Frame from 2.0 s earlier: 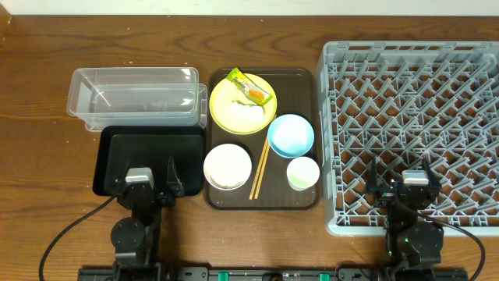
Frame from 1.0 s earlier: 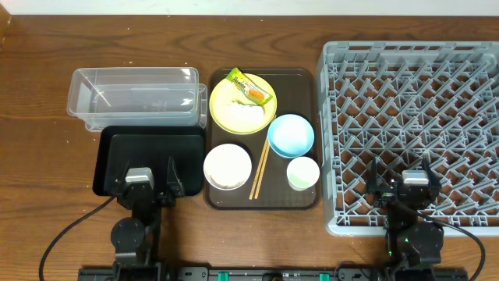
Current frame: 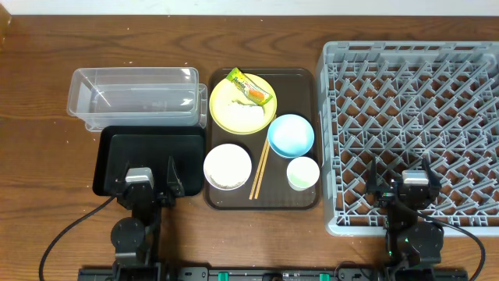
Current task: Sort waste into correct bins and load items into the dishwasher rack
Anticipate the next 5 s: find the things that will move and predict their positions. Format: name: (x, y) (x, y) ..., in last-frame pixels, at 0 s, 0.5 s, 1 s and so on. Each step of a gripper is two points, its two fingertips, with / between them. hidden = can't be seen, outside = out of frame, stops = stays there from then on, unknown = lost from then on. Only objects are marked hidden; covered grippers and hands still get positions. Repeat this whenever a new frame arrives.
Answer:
crumpled white tissue: (246, 112) (246, 112) (246, 112) (246, 112) (246, 112) (246, 112) hidden hidden hidden (178, 105) (177, 108)
robot's left gripper: (130, 162)/(170, 159) (134, 168)/(173, 164) (135, 153)/(175, 149) (150, 152)/(188, 147) (176, 94)/(212, 92) (229, 87)/(262, 89) (244, 110)/(270, 112) (253, 114)/(254, 114) (208, 75)/(209, 75) (167, 78)/(196, 71) (219, 66)/(248, 60)
robot's right gripper: (375, 158)/(421, 159) (378, 158)/(425, 161) (390, 148)/(441, 151) (385, 148)/(436, 147) (382, 147)/(431, 146) stops

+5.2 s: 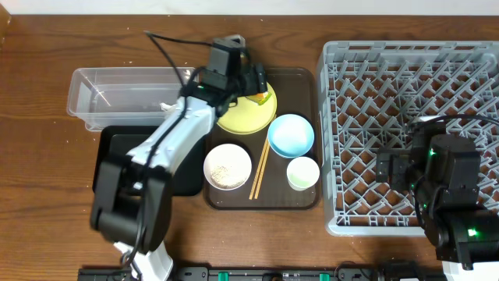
yellow-green snack wrapper: (248, 87) (248, 87) (248, 88) (246, 90) (232, 82) (179, 96) (165, 101) stops
pale pink bowl: (228, 166) (228, 166) (228, 166) (228, 166) (228, 166) (228, 166) (228, 166) (228, 166) (228, 166) (218, 159) (205, 150)
white rice: (224, 173) (224, 173) (224, 173) (224, 173) (224, 173) (224, 173) (224, 173) (225, 173) (227, 173) (215, 166) (201, 157)
robot's left gripper: (237, 77)/(265, 72) (233, 95)/(255, 87) (237, 93)/(245, 90) (240, 93)/(241, 92) (224, 75)/(225, 75) (150, 81)/(162, 74) (163, 97)/(184, 91) (227, 144)/(247, 147) (242, 169)/(255, 173) (247, 174)/(248, 174) (234, 151)/(235, 151)

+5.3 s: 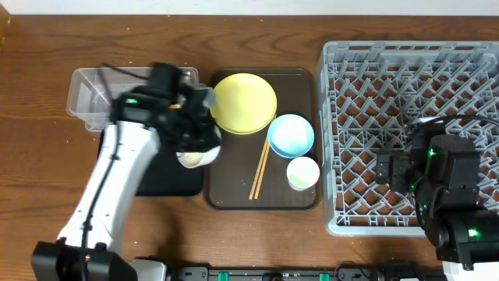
pale pink bowl: (198, 144) (178, 154) (166, 155) (165, 147) (165, 147) (162, 142) (163, 139) (187, 143) (230, 157) (237, 162) (239, 165)
white rice: (193, 152) (169, 169) (161, 177) stops
robot's left gripper: (216, 143)/(217, 143) (187, 150)/(187, 150) (168, 147)/(168, 146) (166, 138)/(166, 138) (164, 136)/(164, 136) (162, 133)/(162, 133) (160, 129)/(160, 129) (198, 140)/(198, 140) (249, 164)/(250, 165) (254, 171)/(261, 173) (254, 160)/(272, 166)

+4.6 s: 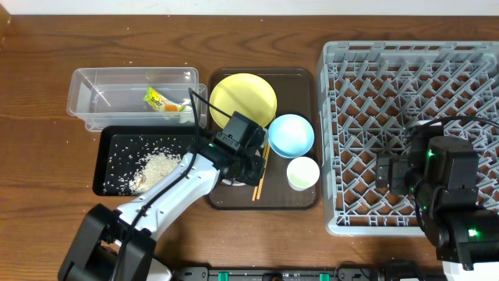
white cup: (302, 173) (302, 173) (302, 175) (292, 174) (265, 118) (284, 121) (294, 130) (304, 137) (305, 135) stops
robot's left gripper: (253, 170)/(263, 173) (259, 153)/(277, 159) (283, 167)/(296, 174) (283, 175)/(284, 175) (250, 113)/(250, 113) (274, 124)/(274, 124) (286, 135)/(286, 135) (293, 142)/(294, 142) (295, 139)/(295, 139) stops
robot's right gripper: (381, 156)/(430, 154) (381, 155)/(430, 154) (381, 156)/(430, 154) (381, 156)/(430, 154) (359, 143)/(403, 135) (309, 168)/(325, 141) (304, 159)/(308, 127) (305, 157)/(307, 129) (305, 154)/(307, 131) stops

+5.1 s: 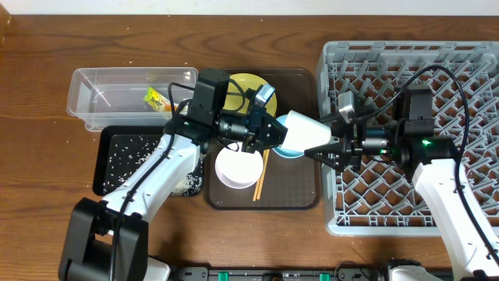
white cup: (306, 133) (313, 129) (326, 124) (383, 126) (429, 173) (422, 182) (416, 184) (416, 184) hidden hidden hidden
robot's left gripper: (295, 138)/(296, 138) (293, 137)/(296, 134) (251, 134)/(261, 131) (211, 141)/(224, 139) (208, 141)/(222, 139) (208, 142)/(222, 140) (196, 154)/(217, 151) (189, 161)/(211, 158) stops
robot's right gripper: (305, 150)/(307, 128) (305, 146)/(309, 127) (325, 133)/(342, 127) (401, 138)/(427, 144) (420, 172)/(445, 183) (406, 178)/(440, 193) (399, 148)/(438, 164) (310, 116)/(339, 104) (292, 123)/(313, 112) (301, 129)/(301, 129) (326, 90)/(326, 90)

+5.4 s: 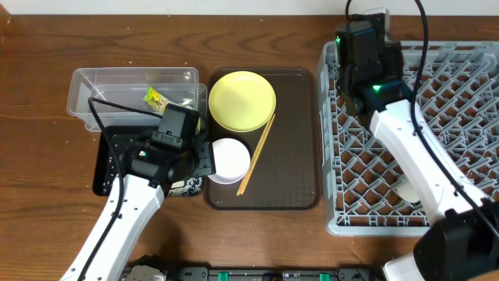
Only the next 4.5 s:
pale pink bowl: (226, 161) (226, 161) (226, 161) (226, 161) (226, 161) (227, 161) (233, 163) (286, 113) (407, 55) (434, 62)
wooden chopstick: (254, 155) (254, 155) (254, 155) (254, 155) (254, 155) (255, 155) (260, 157) (266, 158) stops
wooden chopstick: (258, 155) (258, 155) (258, 155) (258, 155) (258, 155) (258, 155) (264, 157) (271, 157) stops
robot's left gripper: (188, 162)/(211, 159) (188, 162)/(211, 159) (188, 162)/(211, 159) (188, 162)/(211, 159) (176, 161)/(199, 157) (134, 167)/(156, 156) stops
robot's right gripper: (394, 45)/(394, 45) (394, 58)/(394, 58) (375, 77)/(382, 75) (351, 91)/(383, 84) (311, 96)/(343, 91) (248, 148)/(275, 136) (252, 158)/(256, 156) (302, 90)/(302, 90) (434, 41)/(434, 41) (448, 55)/(448, 55)

